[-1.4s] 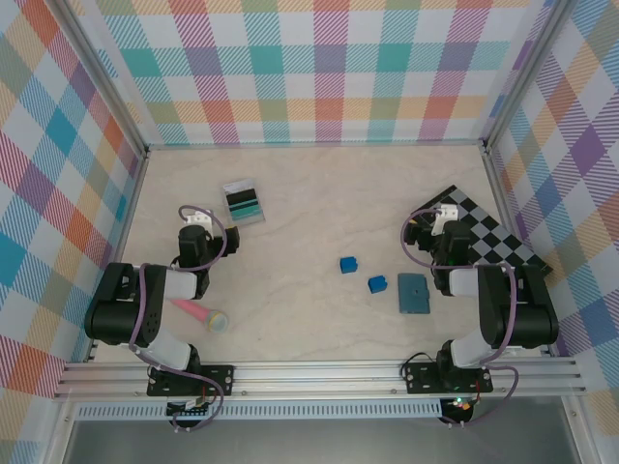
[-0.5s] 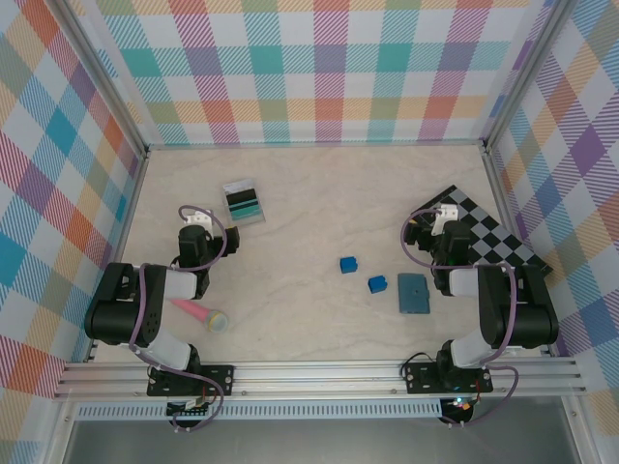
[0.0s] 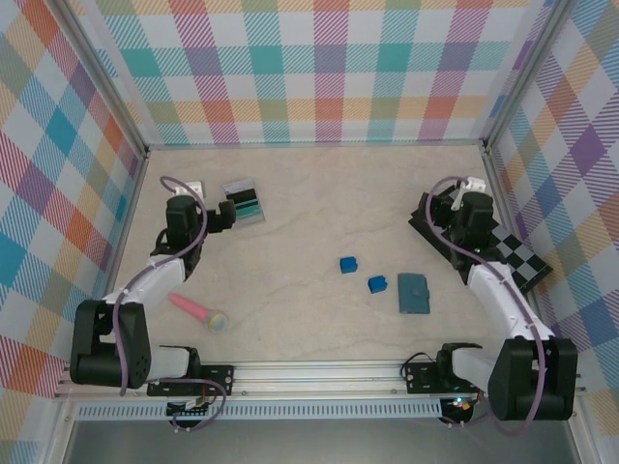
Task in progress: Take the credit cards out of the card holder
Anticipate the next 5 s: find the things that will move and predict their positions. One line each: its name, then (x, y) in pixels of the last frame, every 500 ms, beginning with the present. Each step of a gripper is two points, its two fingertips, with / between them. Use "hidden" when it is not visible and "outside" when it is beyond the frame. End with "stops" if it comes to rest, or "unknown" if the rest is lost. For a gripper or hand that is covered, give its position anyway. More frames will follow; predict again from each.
teal card holder: (414, 293) (414, 293) (413, 294) (401, 274) (383, 244) (377, 239) (340, 240) (302, 267) (303, 276) stops
robot's left gripper: (193, 207)/(227, 204) (188, 223)/(221, 210) (190, 231)/(221, 215) (188, 231)/(219, 214) (191, 238)/(220, 220) (196, 243)/(225, 225) (214, 251)/(236, 232) (246, 267)/(262, 253) (273, 275)/(281, 267) (281, 279)/(288, 271) (286, 277)/(291, 271)
robot's right gripper: (429, 196)/(464, 203) (414, 230)/(445, 247) (398, 275)/(421, 287) (387, 268)/(408, 277) (365, 226)/(386, 234) (372, 230)/(392, 236) (335, 231)/(354, 234) (300, 259)/(318, 261) (302, 265)/(322, 265) (301, 273)/(315, 273) (300, 274)/(314, 275)

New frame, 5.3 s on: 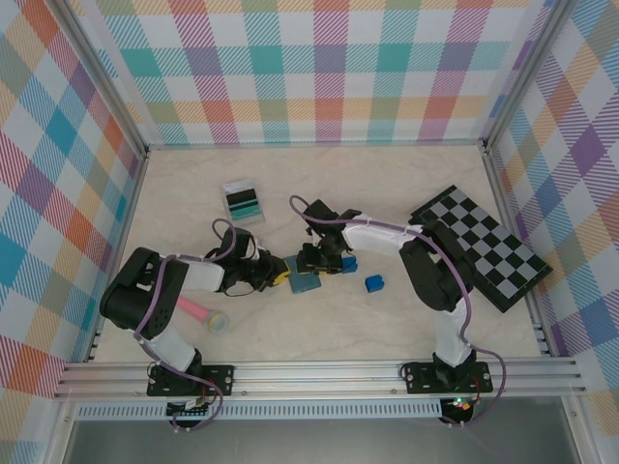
teal card holder: (303, 274) (303, 274) (304, 273) (304, 273) (303, 273) (301, 273) (300, 273) (299, 271) (295, 263) (292, 264) (298, 262)
robot's left gripper: (289, 274)/(291, 272) (290, 273)/(290, 273) (290, 273)/(290, 273) (290, 273)/(290, 273) (290, 273)/(290, 273) (289, 273)/(289, 273) (278, 273)/(287, 265) (250, 273)/(272, 255) (240, 269)/(263, 248) (250, 266)/(269, 248) (271, 265)/(280, 254)
robot's right gripper: (302, 272)/(316, 273) (296, 265)/(310, 264) (297, 268)/(310, 266) (300, 268)/(313, 265) (307, 266)/(313, 264) (318, 266)/(325, 266) (316, 266)/(323, 266) (313, 261)/(315, 261) (297, 251)/(297, 251) (313, 247)/(314, 247) (327, 254)/(328, 254)

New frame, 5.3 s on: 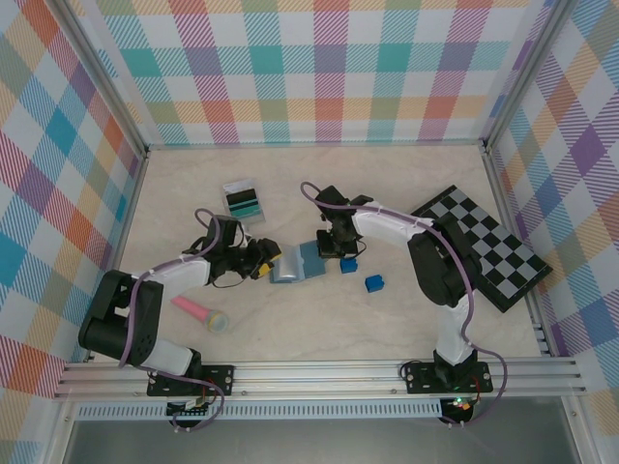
teal card holder: (297, 263) (294, 264) (282, 266) (269, 269) stops
robot's left gripper: (273, 265)/(282, 254) (273, 259)/(283, 250) (277, 264)/(283, 259) (279, 268)/(286, 262) (285, 272)/(293, 265) (280, 275)/(282, 273) (280, 275)/(280, 275) (280, 275)/(280, 275) (274, 275)/(278, 271) (241, 277)/(257, 262) (247, 278)/(260, 266)
robot's right gripper: (326, 257)/(327, 257) (324, 259)/(325, 259) (318, 260)/(319, 260) (298, 266)/(301, 266) (306, 262)/(316, 262) (295, 271)/(298, 271) (297, 253)/(304, 254) (287, 266)/(288, 266) (289, 272)/(289, 272) stops

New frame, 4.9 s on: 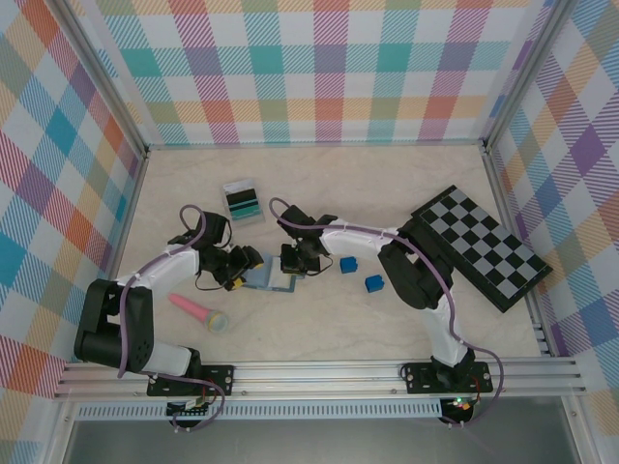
robot's left gripper: (245, 279)/(260, 266) (255, 271)/(265, 261) (273, 271)/(282, 262) (280, 272)/(289, 264) (277, 271)/(284, 265) (270, 272)/(272, 270) (239, 269)/(252, 258) (245, 275)/(259, 262) (248, 278)/(263, 263) (254, 277)/(270, 261) (264, 271)/(280, 254)
robot's right gripper: (288, 272)/(289, 272) (288, 272)/(288, 272) (294, 268)/(295, 268) (302, 258)/(304, 258) (299, 260)/(301, 260) (283, 264)/(284, 264) (286, 272)/(287, 272) stops

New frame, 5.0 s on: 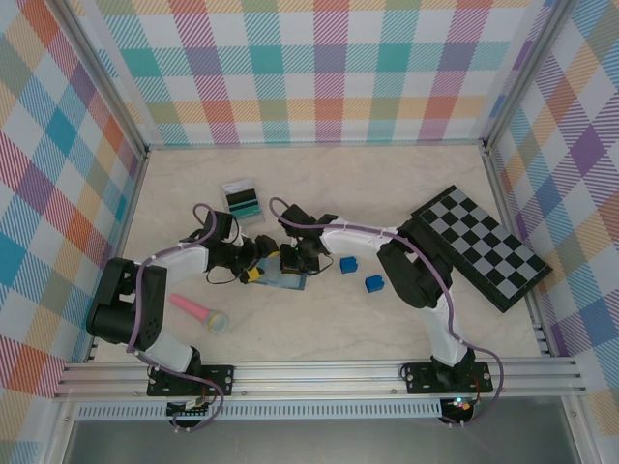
robot's left gripper: (264, 272)/(280, 254) (267, 270)/(282, 251) (271, 271)/(284, 254) (268, 275)/(281, 259) (261, 266)/(272, 257) (260, 274)/(273, 265) (265, 275)/(279, 267) (275, 270)/(286, 263) (292, 264)/(303, 256) (279, 260)/(289, 254) (258, 265)/(264, 260)
robot's right gripper: (286, 273)/(287, 273) (286, 272)/(288, 272) (293, 271)/(296, 271) (300, 268)/(302, 268) (300, 267)/(303, 267) (300, 267)/(303, 267) (300, 267)/(303, 267) (300, 266)/(302, 267) (313, 258)/(317, 259) (305, 259)/(307, 260) (286, 267)/(288, 267)

